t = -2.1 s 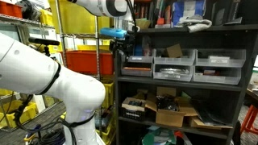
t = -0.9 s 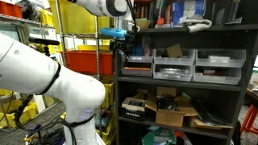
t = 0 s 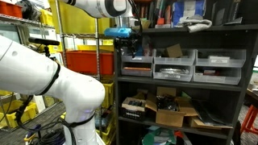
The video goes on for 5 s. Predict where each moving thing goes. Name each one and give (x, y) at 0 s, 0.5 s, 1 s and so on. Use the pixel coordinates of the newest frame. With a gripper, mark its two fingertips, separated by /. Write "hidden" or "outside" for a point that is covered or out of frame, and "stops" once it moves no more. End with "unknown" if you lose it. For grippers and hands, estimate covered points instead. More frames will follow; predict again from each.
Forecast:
gripper: (133, 58)/(121, 56) (143, 52)/(131, 52) (146, 37)/(135, 38) (144, 27)/(133, 28) (140, 24)/(129, 28) (126, 10)/(116, 17) outside/(105, 7) (117, 4)/(109, 14) (122, 17)/(114, 26) (115, 13)/(106, 22) (114, 12)/(105, 20)

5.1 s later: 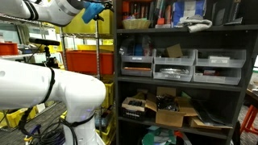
gripper: (114, 11)/(105, 20) outside/(111, 3) outside/(111, 4) outside/(111, 4) outside/(117, 8) (135, 5)/(126, 13) (139, 8)/(130, 15) (142, 13)/(132, 18) (141, 12)/(132, 18) (141, 12)/(132, 17) (142, 15)/(133, 19)

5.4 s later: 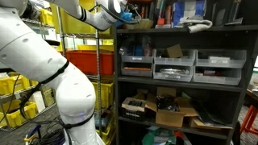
small orange and black tool: (133, 19) (133, 18) (133, 15) (134, 8) (138, 2) (150, 1) (161, 5) (165, 18) (162, 30) (160, 34) (162, 31)
gripper: (141, 16)/(136, 18) (139, 15)/(135, 17) (137, 12)/(133, 14) (133, 2)/(129, 5) outside outside outside/(155, 2) (163, 16)/(159, 18) (161, 29)/(157, 31) (156, 31)/(152, 33) (160, 27)/(156, 30)

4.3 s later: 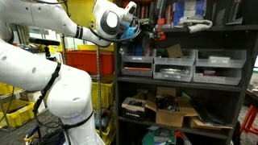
small orange and black tool: (159, 35) (161, 31) (164, 33) (164, 37) (166, 40) (171, 44) (172, 45) (169, 44) (171, 42) (172, 43) (173, 44)
gripper: (158, 34)/(154, 36) (158, 26)/(154, 29) (163, 29)/(159, 32) (163, 33)/(159, 35) (164, 35)/(160, 38) (169, 41)/(164, 43) (173, 43)/(168, 44) (169, 42)/(164, 43) (171, 40)/(166, 41) (171, 41)/(167, 42) (174, 41)/(169, 42)

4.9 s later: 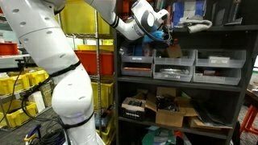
gripper: (173, 41)/(168, 42) (175, 42)/(170, 43) (176, 43)/(171, 44) (177, 43)/(169, 45) (179, 41)/(168, 43) (168, 39)/(157, 42) (152, 29)/(142, 33) (142, 16)/(132, 22) outside/(127, 8) outside/(128, 4) outside/(133, 7)

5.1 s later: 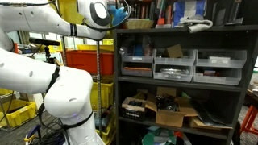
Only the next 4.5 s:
gripper: outside/(134, 8) outside/(141, 10) outside/(147, 9) (159, 6)/(146, 14) (160, 5)/(147, 13) (155, 5)/(141, 11) (161, 3)/(147, 9) (167, 3)/(154, 10) (167, 7)/(154, 12) (168, 15)/(155, 18)

